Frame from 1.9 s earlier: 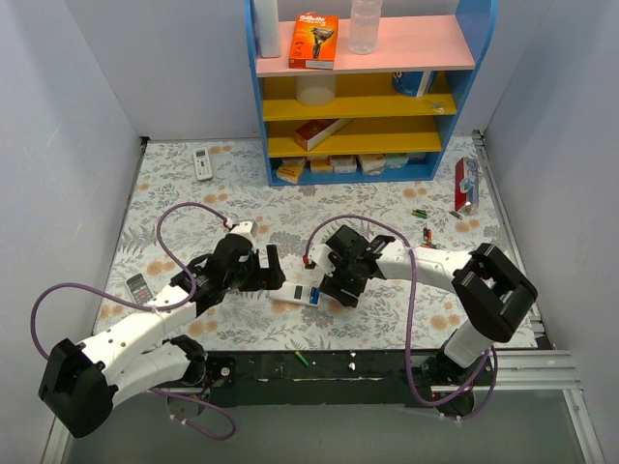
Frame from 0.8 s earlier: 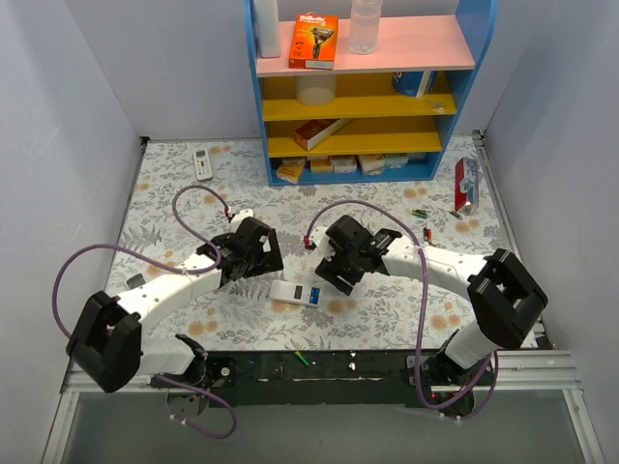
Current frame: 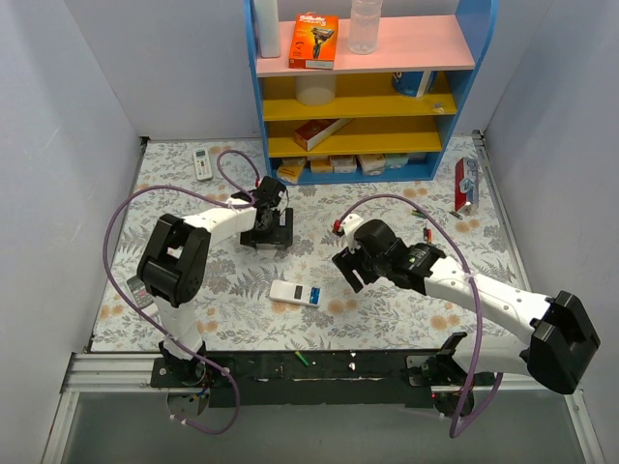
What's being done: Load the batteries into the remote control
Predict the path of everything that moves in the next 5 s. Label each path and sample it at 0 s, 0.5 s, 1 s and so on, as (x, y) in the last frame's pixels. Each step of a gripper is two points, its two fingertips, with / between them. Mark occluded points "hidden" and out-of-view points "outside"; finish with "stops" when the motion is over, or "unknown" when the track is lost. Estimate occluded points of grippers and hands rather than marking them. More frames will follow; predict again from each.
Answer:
robot's left gripper: (256, 247)/(287, 247) (303, 275)/(332, 267) (272, 251)/(300, 235) (240, 263)/(271, 248) (231, 270)/(263, 255) (231, 271)/(263, 255) (231, 271)/(263, 255) (231, 271)/(263, 255) (241, 275)/(272, 262) (249, 287)/(278, 277) (251, 289)/(278, 280)
robot's right gripper: (347, 277)/(367, 259) (359, 270)/(381, 255) (350, 273)/(369, 255) (305, 260)/(321, 239) (293, 268)/(306, 247) (295, 271)/(307, 253) (296, 270)/(307, 253) (302, 270)/(310, 258) (327, 283)/(335, 270) (325, 287)/(329, 273) (326, 286)/(329, 278)

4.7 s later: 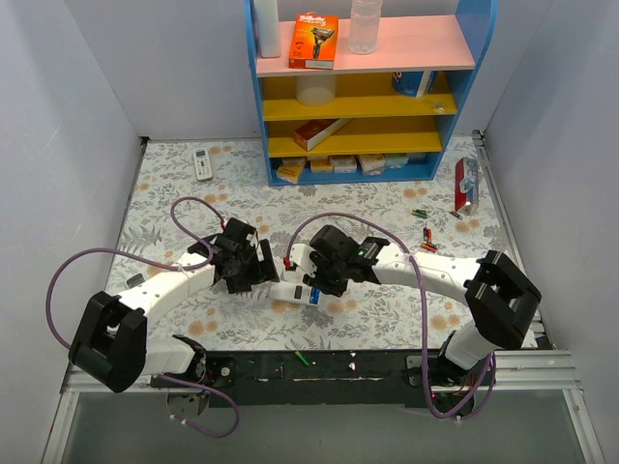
robot's left gripper: (251, 289)/(278, 279) (249, 287)/(277, 277) (244, 276)/(274, 264) (242, 276)/(272, 263) (242, 276)/(272, 263) (242, 277)/(273, 264) (244, 274)/(274, 262) stops
robot's right gripper: (324, 292)/(325, 285) (335, 269)/(341, 258) (343, 222)/(364, 213) (340, 194)/(362, 189) (340, 189)/(361, 186) (341, 188)/(356, 186) (363, 248)/(379, 248) (360, 279)/(380, 279) (348, 295)/(368, 293) (332, 298)/(349, 289) (352, 282)/(359, 260)

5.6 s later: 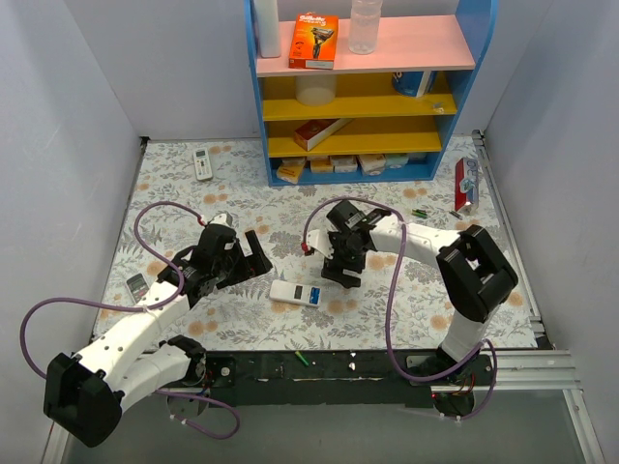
robot's left gripper: (240, 275)/(271, 264) (240, 275)/(271, 264) (242, 276)/(272, 264) (242, 276)/(273, 265) (242, 278)/(273, 267) (243, 281)/(273, 269) (246, 285)/(276, 273) stops
robot's right gripper: (345, 287)/(348, 261) (345, 292)/(347, 269) (347, 300)/(349, 280) (346, 300)/(349, 278) (343, 300)/(345, 278) (341, 298)/(342, 283) (342, 301)/(345, 286) (323, 299)/(326, 283) (316, 301)/(320, 285) stops

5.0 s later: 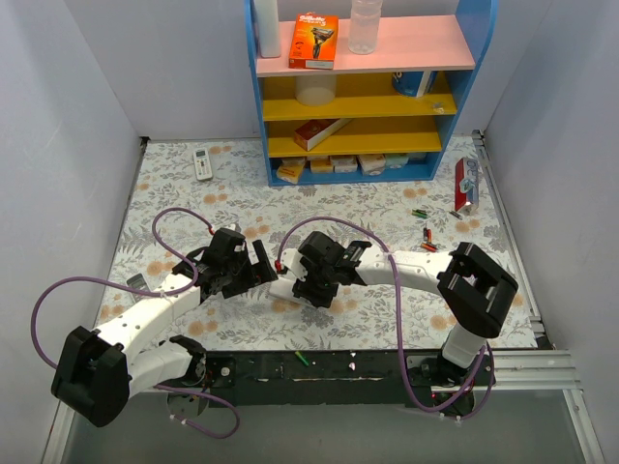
robot's right gripper: (314, 304)/(318, 288) (314, 304)/(318, 289) (313, 305)/(318, 290) (315, 303)/(320, 289) (315, 303)/(321, 287) (314, 304)/(321, 286) (306, 292)/(318, 273) (332, 310)/(346, 293) (336, 312)/(342, 288) (333, 313)/(338, 288) (329, 308)/(333, 288)

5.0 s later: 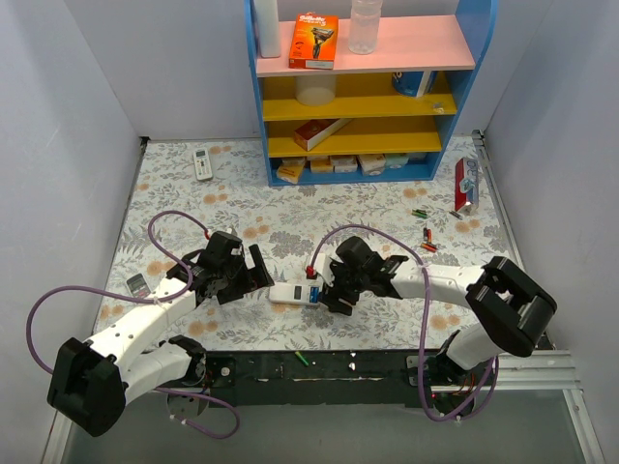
robot's left gripper: (242, 295)/(273, 282) (242, 295)/(273, 282) (242, 295)/(273, 282) (249, 293)/(276, 280) (260, 295)/(277, 287) (262, 297)/(276, 291) stops
robot's right gripper: (329, 309)/(333, 287) (327, 306)/(329, 290) (324, 297)/(326, 281) (324, 299)/(326, 283) (321, 301)/(322, 285) stops

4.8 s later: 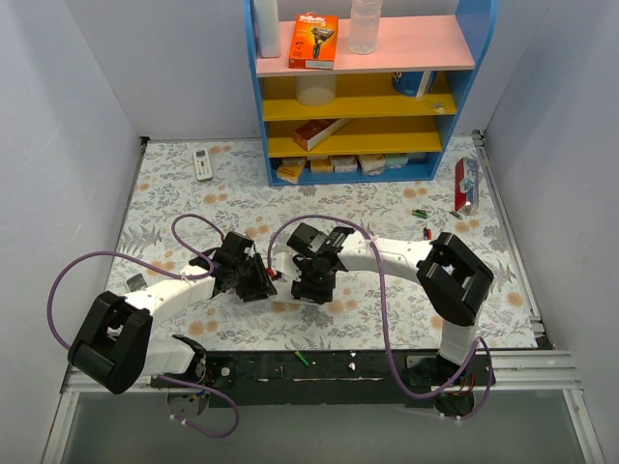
robot's left gripper: (266, 296)/(275, 291) (267, 295)/(275, 291) (267, 295)/(275, 291) (268, 295)/(273, 292) (268, 294)/(272, 292) (268, 294)/(272, 292) (267, 296)/(271, 294) (266, 298)/(272, 294) (265, 298)/(272, 295) (259, 292)/(267, 287) (253, 290)/(262, 285)
robot's right gripper: (318, 302)/(319, 286) (318, 302)/(319, 286) (318, 303)/(318, 287) (317, 304)/(318, 288) (318, 305)/(321, 290) (319, 306)/(322, 291) (317, 308)/(320, 292) (315, 309)/(319, 293) (314, 309)/(318, 294) (316, 305)/(321, 289) (320, 287)/(325, 271)

